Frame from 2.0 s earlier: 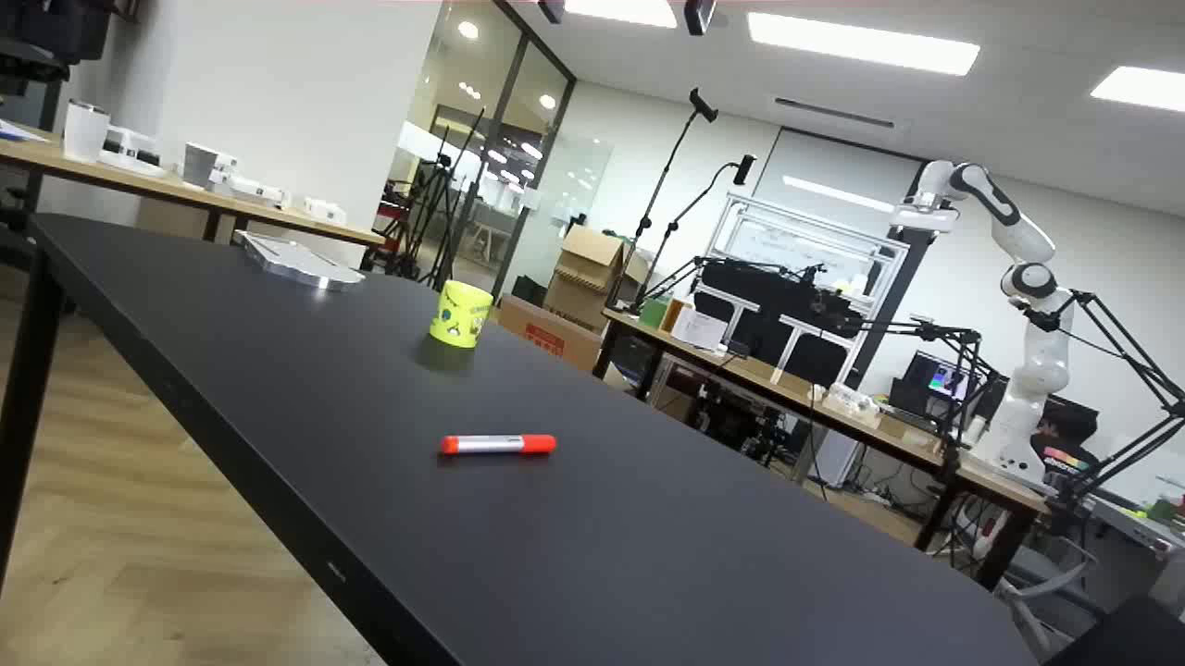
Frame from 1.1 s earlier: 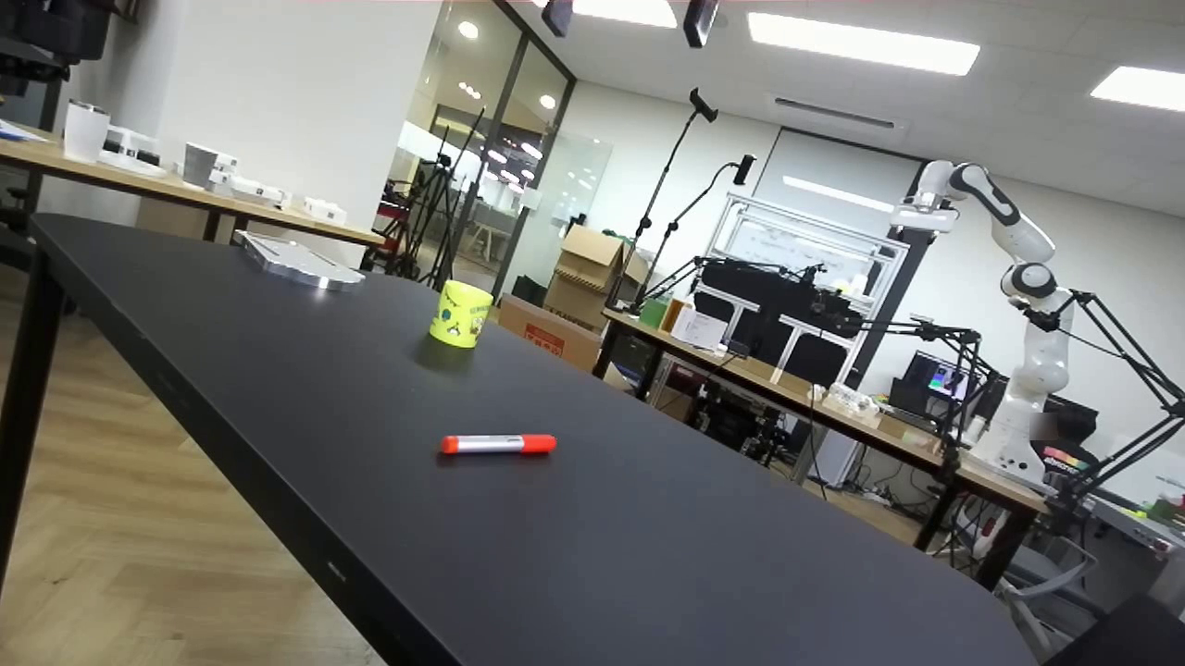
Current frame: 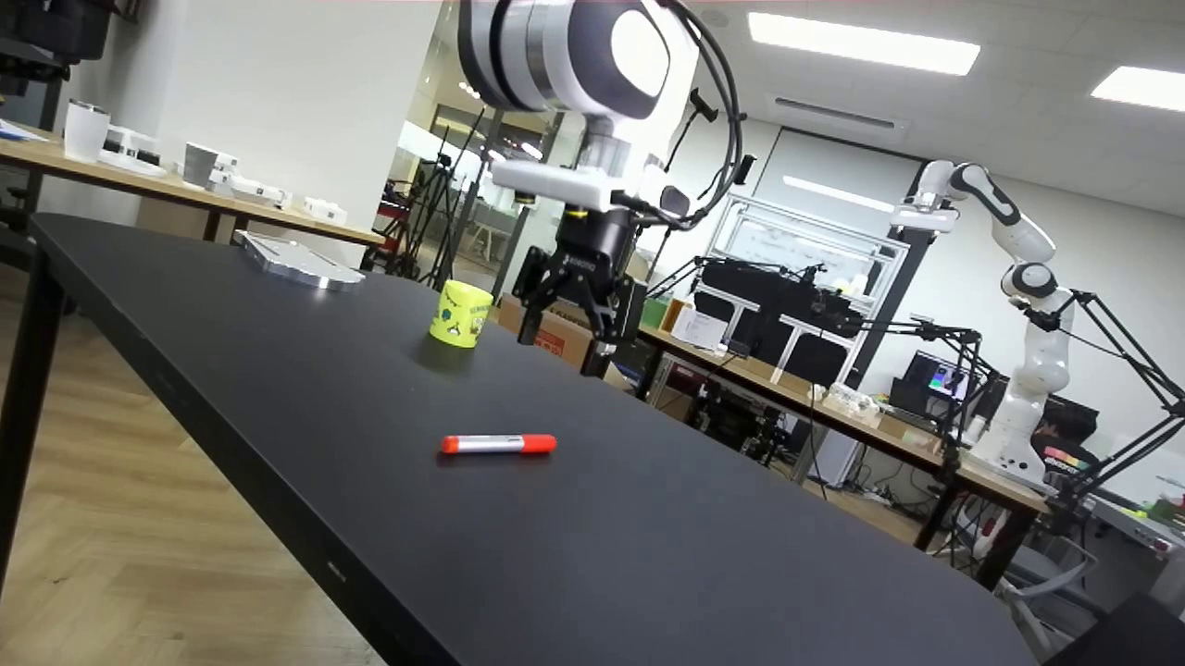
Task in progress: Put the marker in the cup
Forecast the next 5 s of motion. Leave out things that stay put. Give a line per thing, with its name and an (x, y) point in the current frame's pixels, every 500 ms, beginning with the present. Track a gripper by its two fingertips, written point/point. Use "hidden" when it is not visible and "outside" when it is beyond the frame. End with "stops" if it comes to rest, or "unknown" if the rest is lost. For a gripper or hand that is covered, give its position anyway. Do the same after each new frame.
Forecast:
red and white marker: (498, 444) (498, 444) (498, 444) (494, 443) (482, 395) (477, 336) (479, 286) (481, 235) (485, 220) stops
gripper: (587, 375)/(529, 346) (563, 450)/(511, 409) (533, 473)/(496, 434) (509, 459)/(497, 443) (465, 407)/(462, 398) (482, 322)/(483, 315) (472, 252)/(474, 247) (468, 223)/(471, 218) (481, 226)/(485, 220) stops

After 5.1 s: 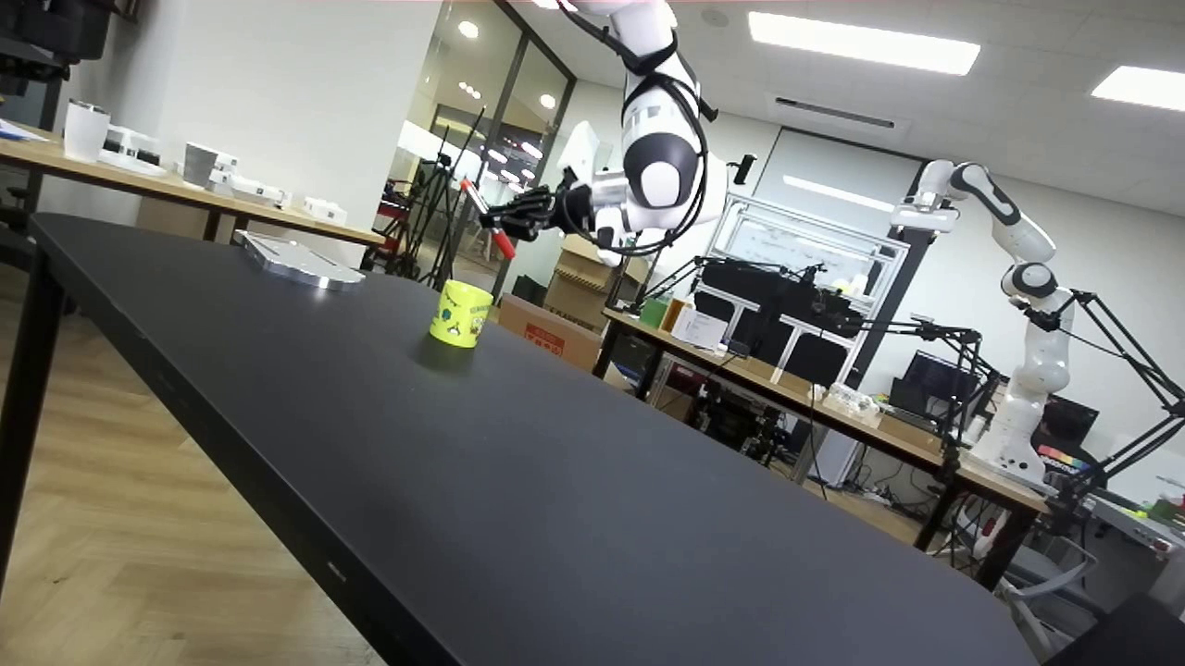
red and white marker: (487, 220) (478, 221) (469, 225) (467, 225) (464, 238) (459, 249) (459, 254) (460, 256) (462, 258) (459, 260) (456, 265)
gripper: (481, 223)/(485, 217) (469, 227)/(473, 221) (463, 229)/(467, 223) (459, 228)/(463, 223) (456, 239)/(461, 235) (451, 251)/(457, 247) (452, 260)/(457, 256) stops

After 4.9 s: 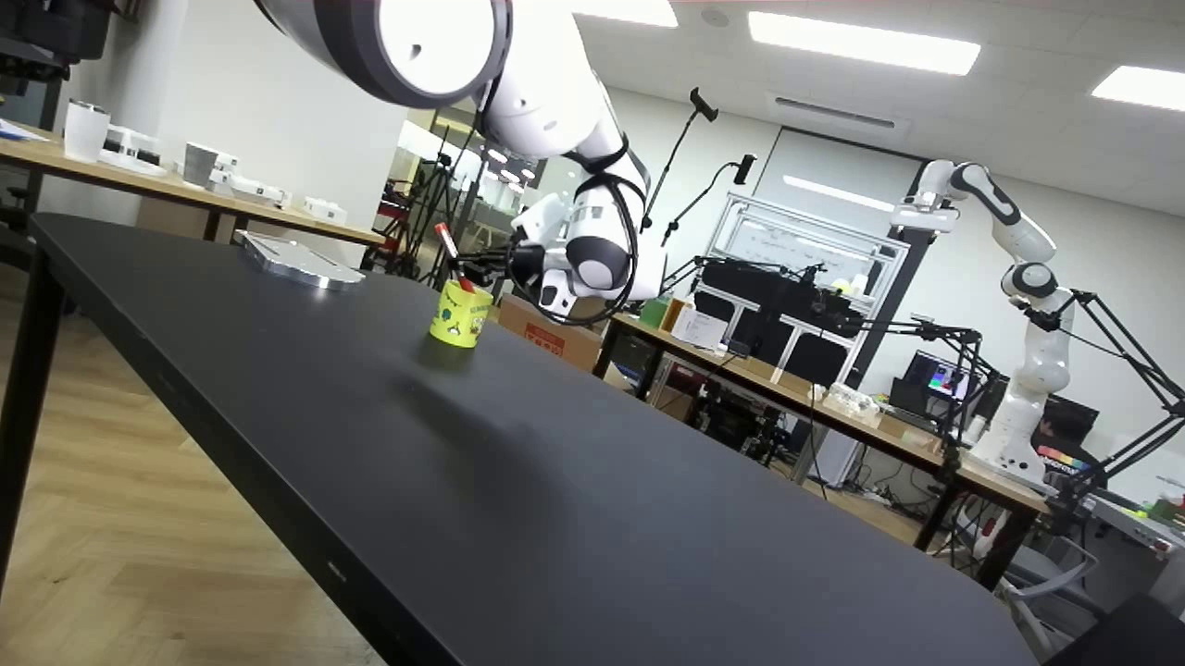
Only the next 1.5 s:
red and white marker: (456, 261) (458, 276) (460, 291) (461, 302)
gripper: (449, 265)/(455, 261) (449, 267)/(454, 263) (452, 255)/(470, 241) (458, 227)/(482, 206)

